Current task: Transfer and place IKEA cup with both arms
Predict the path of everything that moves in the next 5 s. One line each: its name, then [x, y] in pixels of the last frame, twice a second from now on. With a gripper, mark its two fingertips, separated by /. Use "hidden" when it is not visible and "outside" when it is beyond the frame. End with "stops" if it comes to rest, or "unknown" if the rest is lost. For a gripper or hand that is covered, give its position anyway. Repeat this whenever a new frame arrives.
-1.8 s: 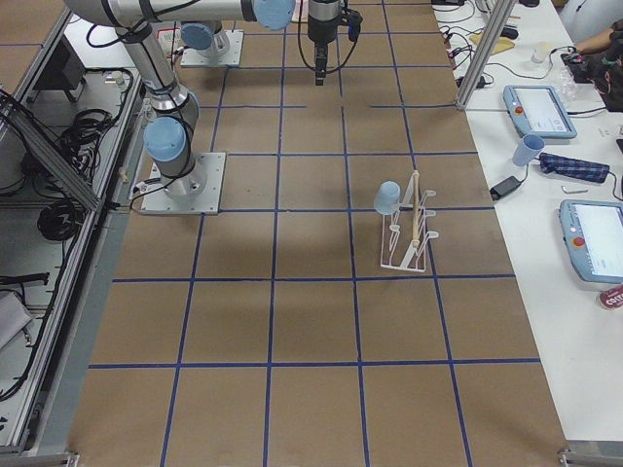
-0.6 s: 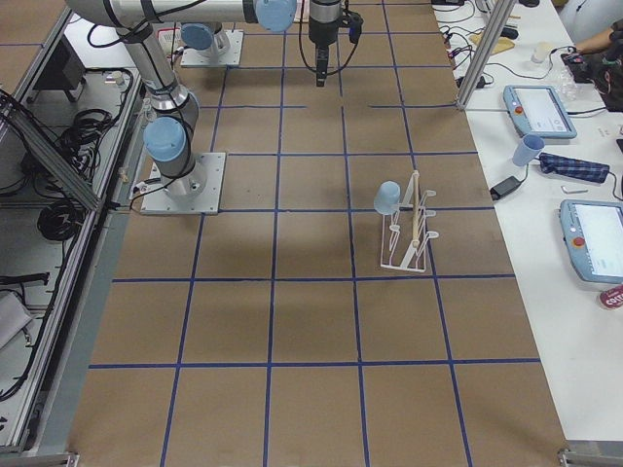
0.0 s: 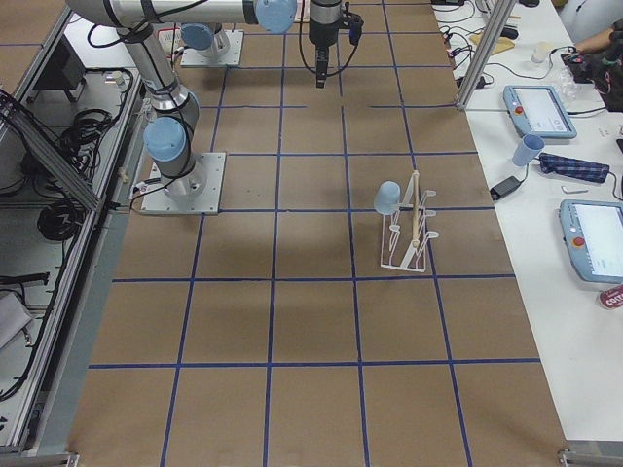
robot's right gripper: [321, 67]/[320, 87] [323, 69]/[321, 89] [325, 76]/[323, 96] [345, 103]/[347, 125] [367, 138]/[374, 161] [378, 165]/[390, 186] [378, 175]/[390, 197] [378, 181]/[390, 203] [378, 184]/[390, 205] stops

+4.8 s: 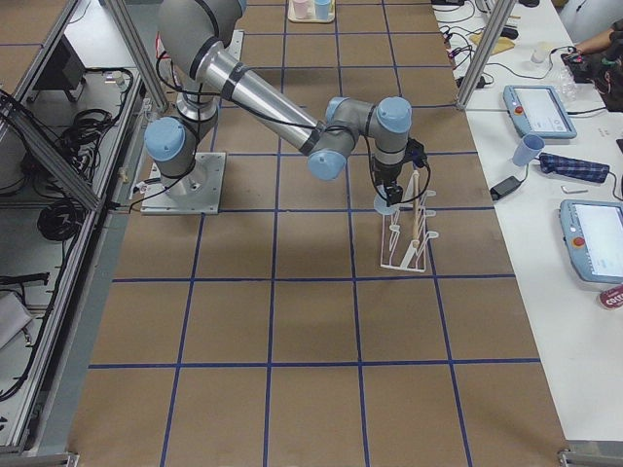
light blue cup: [387, 197] [387, 197] [387, 197] [386, 196] [385, 191] [381, 182] [377, 174] [367, 131] [357, 85] [357, 58] [356, 31]
robot's left gripper: outside outside outside outside outside outside outside outside outside [331, 0]/outside [332, 4]/outside
robot's right gripper: [379, 186]/[390, 205] [379, 187]/[388, 205] [380, 188]/[388, 204] [379, 188]/[388, 203] [380, 183]/[388, 198] [375, 173]/[384, 189] [370, 162]/[379, 177] [364, 127]/[373, 144] [355, 72]/[361, 93] [352, 22]/[353, 45] [354, 2]/[352, 24]

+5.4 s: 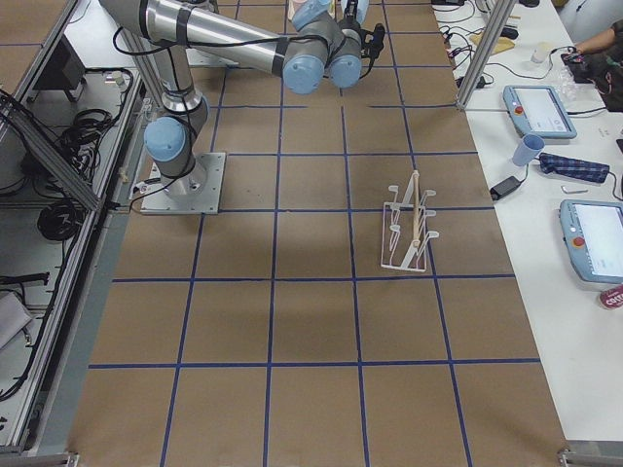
robot's left gripper: [343, 0]/outside outside [357, 3]/outside [356, 1]/outside outside outside outside outside outside outside outside
robot's right gripper: [352, 1]/[348, 22] outside/[345, 17] outside/[344, 15] outside/[344, 14] outside/[344, 13] outside/[343, 18] outside/[344, 28] [351, 15]/[339, 46] [338, 43]/[327, 73] [327, 66]/[319, 89] [322, 71]/[316, 90]

